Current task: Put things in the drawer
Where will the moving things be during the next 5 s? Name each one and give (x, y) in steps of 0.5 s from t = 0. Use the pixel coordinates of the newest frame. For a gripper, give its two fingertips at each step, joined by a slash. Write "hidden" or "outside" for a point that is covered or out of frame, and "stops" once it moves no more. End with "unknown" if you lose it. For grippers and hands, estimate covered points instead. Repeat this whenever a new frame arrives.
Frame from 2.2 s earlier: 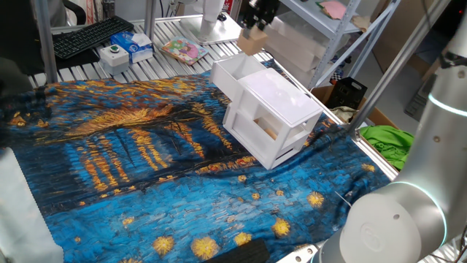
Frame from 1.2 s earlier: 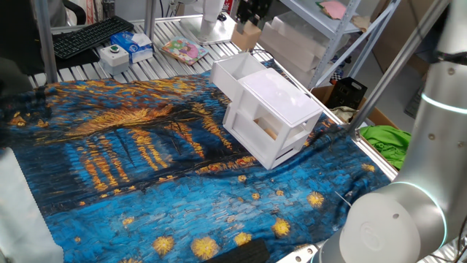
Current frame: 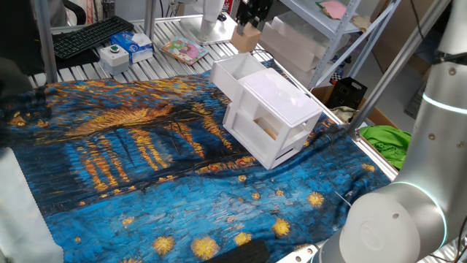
wooden block: (246, 38) (245, 37) (244, 36) (245, 37) (245, 37) (245, 37) (245, 37) (245, 37) (245, 39) (244, 46) (243, 51)
gripper: (239, 35)/(251, 32) (238, 32)/(250, 29) (239, 33)/(251, 31) (238, 32)/(250, 30) (238, 33)/(251, 30) (238, 32)/(251, 30) (238, 32)/(251, 30) (238, 32)/(251, 30) (238, 37)/(250, 35) (236, 42)/(248, 39) (236, 47)/(248, 44)

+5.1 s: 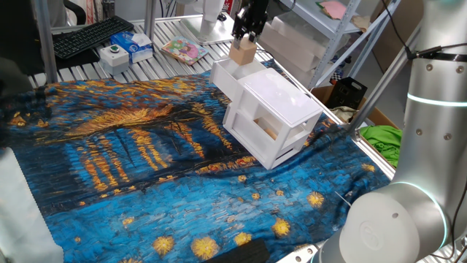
wooden block: (242, 52) (241, 56) (239, 60) (238, 64) (237, 68) (236, 71) stops
gripper: (236, 47)/(248, 44) (235, 51)/(247, 48) (234, 57)/(245, 54) (232, 61)/(243, 58) (231, 65)/(242, 62) (230, 67)/(241, 64) (230, 68)/(241, 65) (229, 67)/(241, 65) (229, 68)/(242, 65) (232, 66)/(241, 64) (235, 64)/(243, 62)

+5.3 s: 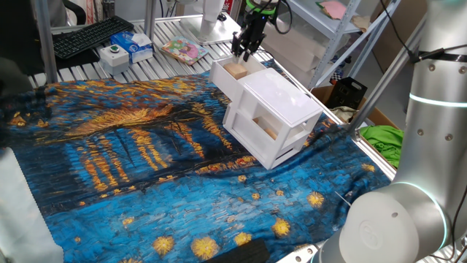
gripper: (235, 62)/(244, 60) (233, 57)/(242, 55) (231, 51)/(239, 49) (226, 49)/(235, 47) (222, 48)/(231, 46) (219, 47)/(228, 46) (217, 49)/(225, 48) (216, 52)/(225, 51) (218, 55)/(226, 53) stops

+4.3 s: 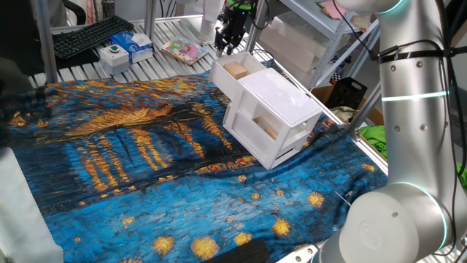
wooden block: (234, 74) (234, 74) (234, 74) (235, 74) (237, 74) (240, 77) (243, 80) (243, 80) stops
white plastic drawer: (249, 88) (249, 88) (249, 88) (250, 88) (251, 88) (254, 91) (256, 94) (257, 94) stops
gripper: (219, 56)/(227, 55) (218, 58)/(226, 56) (219, 59)/(224, 57) (221, 58)/(225, 57) (223, 60)/(227, 58) (227, 63)/(231, 61) (229, 65)/(233, 64) (229, 66)/(234, 65) (230, 66)/(234, 65) (231, 67)/(235, 66) (232, 69)/(237, 67)

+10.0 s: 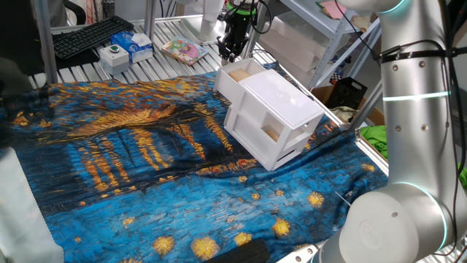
white plastic drawer: (253, 94) (253, 94) (253, 94) (253, 94) (253, 94) (253, 94) (253, 94) (255, 95) (256, 97) (258, 98) (260, 100)

